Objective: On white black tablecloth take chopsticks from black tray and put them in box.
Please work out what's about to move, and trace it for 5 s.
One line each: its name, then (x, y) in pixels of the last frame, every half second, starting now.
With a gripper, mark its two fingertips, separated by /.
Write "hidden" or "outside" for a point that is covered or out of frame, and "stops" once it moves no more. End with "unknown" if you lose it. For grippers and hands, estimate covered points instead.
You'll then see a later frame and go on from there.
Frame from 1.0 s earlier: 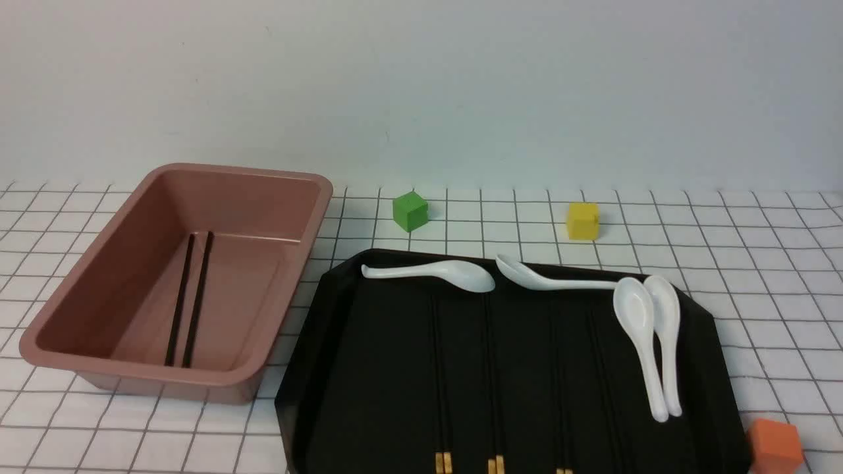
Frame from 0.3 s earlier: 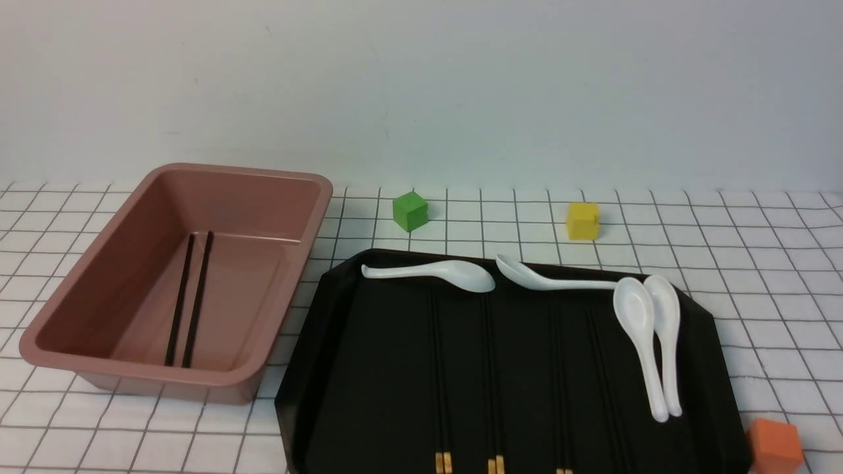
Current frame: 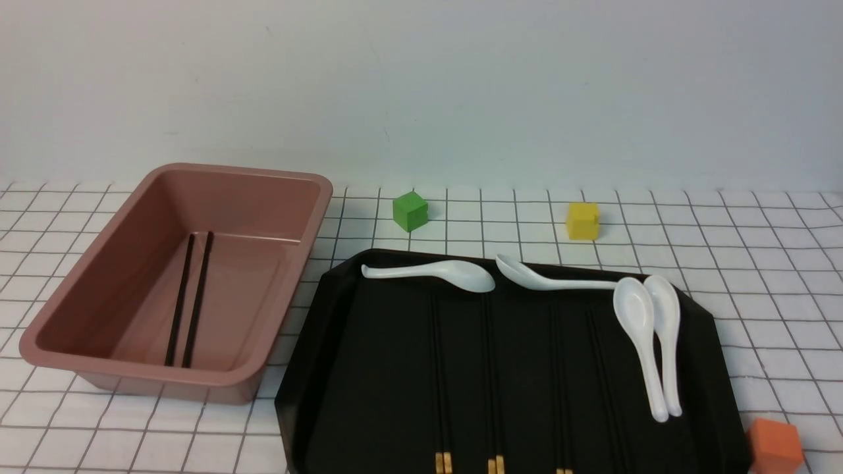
black chopstick with gold band: (436, 383) (436, 383) (436, 383) (436, 383) (436, 383) (436, 383) (436, 383) (436, 383) (434, 358) (223, 214) (216, 249)
black chopstick with gold band: (443, 383) (443, 383) (443, 383) (443, 383) (443, 383) (443, 383) (443, 383) (443, 383) (442, 358) (230, 214) (224, 249)
robot's left gripper: outside outside outside (64, 461)/(60, 451) (159, 462)/(159, 462) outside/(423, 471) (428, 414)/(464, 414) (429, 432)/(463, 433) (435, 433)/(449, 433) (202, 224)/(220, 223) (210, 265)/(227, 264)

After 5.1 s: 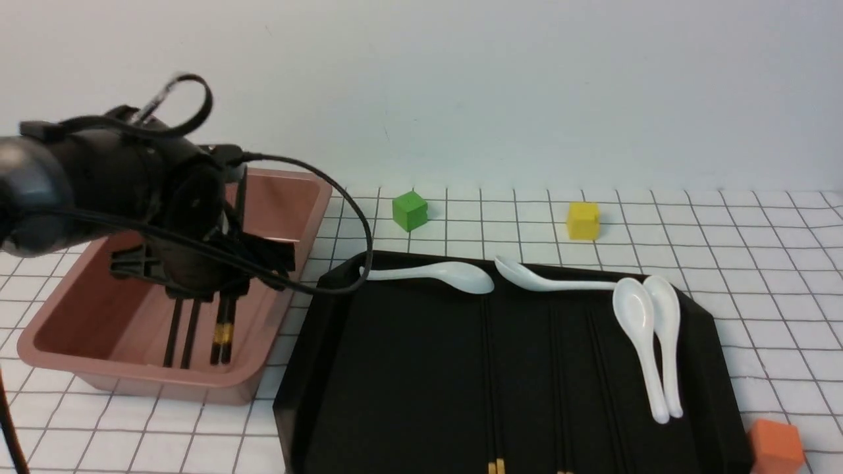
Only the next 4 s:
black chopstick with gold band: (228, 266) (208, 305) stops
black chopstick with gold band: (236, 266) (241, 303) stops
robot's left gripper: (213, 291)/(235, 290) (167, 275)/(167, 275) (113, 444)/(113, 444) (85, 446)/(85, 446) (81, 458)/(81, 458) outside outside stops

